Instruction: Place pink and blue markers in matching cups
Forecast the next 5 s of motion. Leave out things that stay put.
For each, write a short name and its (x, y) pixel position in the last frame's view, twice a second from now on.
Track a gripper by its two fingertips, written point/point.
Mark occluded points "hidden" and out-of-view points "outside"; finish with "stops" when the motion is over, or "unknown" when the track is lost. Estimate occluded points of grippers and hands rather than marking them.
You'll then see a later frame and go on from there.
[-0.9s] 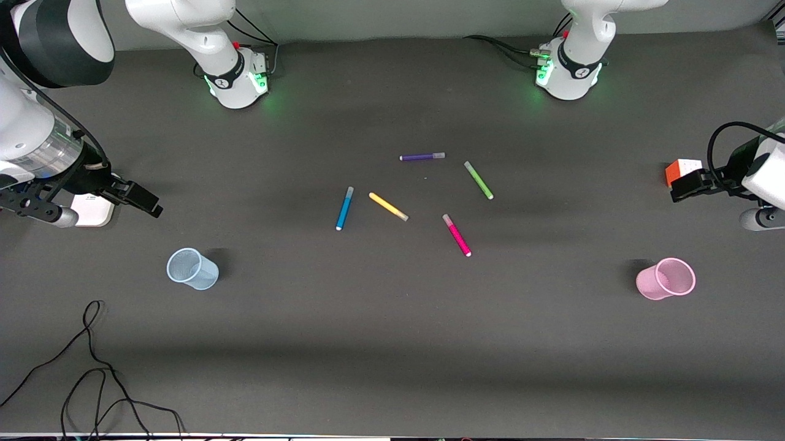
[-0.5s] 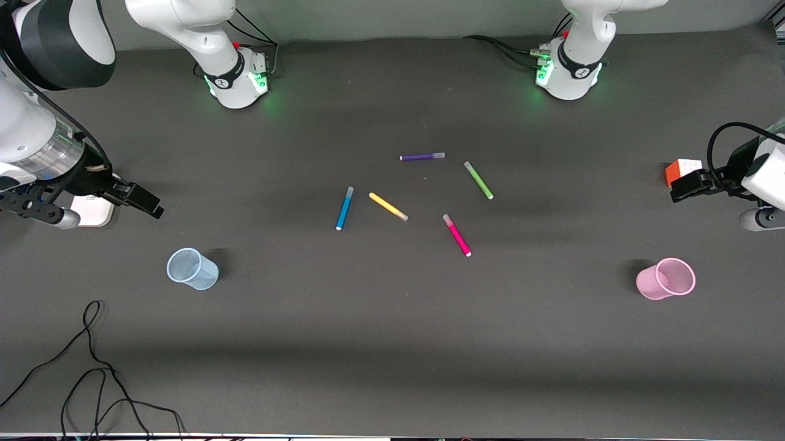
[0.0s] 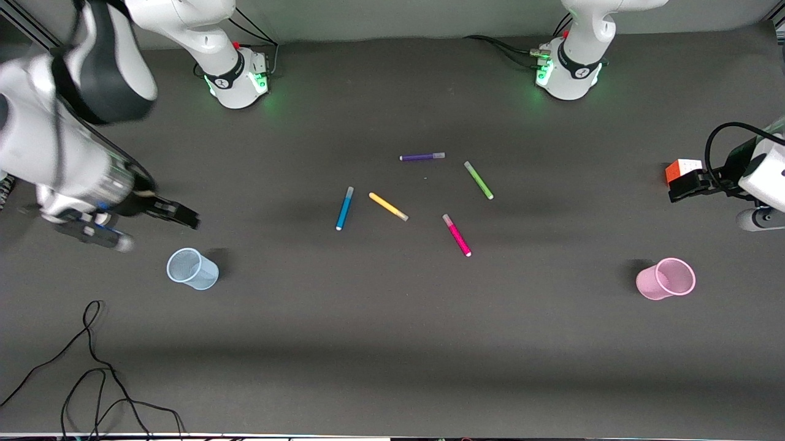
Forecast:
blue marker: (345, 208) (345, 208) (345, 208) (345, 208) (345, 208) (345, 208) (345, 208) (348, 208) (348, 209) (328, 211) (213, 227)
pink marker: (456, 235) (456, 235) (456, 235) (456, 235) (456, 235) (456, 235) (456, 235) (465, 235) (500, 237) (606, 245) (672, 248)
robot's left gripper: (673, 198)/(724, 192) (636, 198)/(685, 196) (539, 202)/(580, 195) (466, 221)/(496, 204) (446, 238)/(470, 218) (439, 237)/(459, 219) (443, 231)/(455, 221) (446, 228)/(450, 224) (479, 227)/(484, 223) (597, 233)/(603, 230) (668, 234)/(675, 233)
robot's right gripper: (163, 215)/(199, 226) (233, 242)/(266, 252) (294, 234)/(324, 247) (326, 229)/(354, 240) (328, 223)/(356, 234) (330, 222)/(358, 233) (333, 219)/(360, 229) (338, 218)/(356, 225) (342, 218)/(347, 220) (323, 223)/(329, 225) (196, 241)/(202, 244)

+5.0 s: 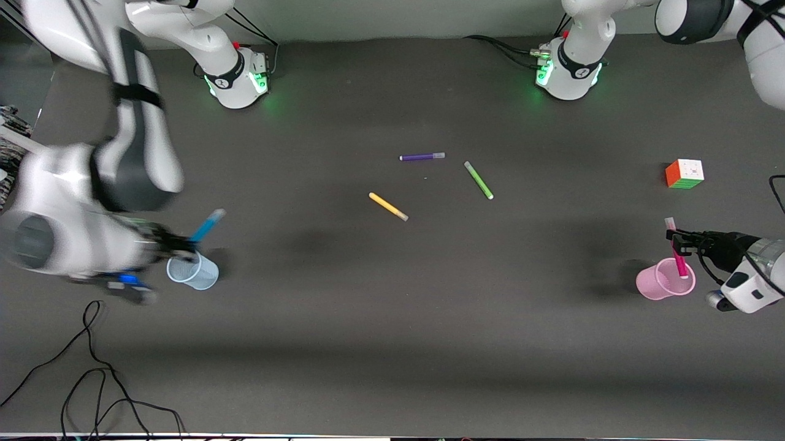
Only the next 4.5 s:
blue marker: (205, 228) (139, 254) (155, 259) (168, 265) (179, 270) (185, 271) stops
pink marker: (677, 249) (670, 251) (671, 254) (670, 264) (669, 273) stops
robot's left gripper: (669, 234)/(675, 233) (664, 237)/(670, 236) (665, 240)/(672, 239) (661, 241)/(678, 239) (656, 244)/(690, 240) (661, 244)/(697, 240) (686, 202)/(733, 198) (673, 169)/(720, 164) (673, 154)/(721, 149) (673, 152)/(722, 147)
robot's right gripper: (185, 242)/(191, 245) (119, 260)/(124, 264) (142, 259)/(146, 262) (152, 268)/(156, 270) (153, 267)/(168, 275) (148, 253)/(172, 267) (104, 213)/(135, 228) (74, 178)/(111, 194) (84, 183)/(121, 198) (82, 189)/(122, 198)

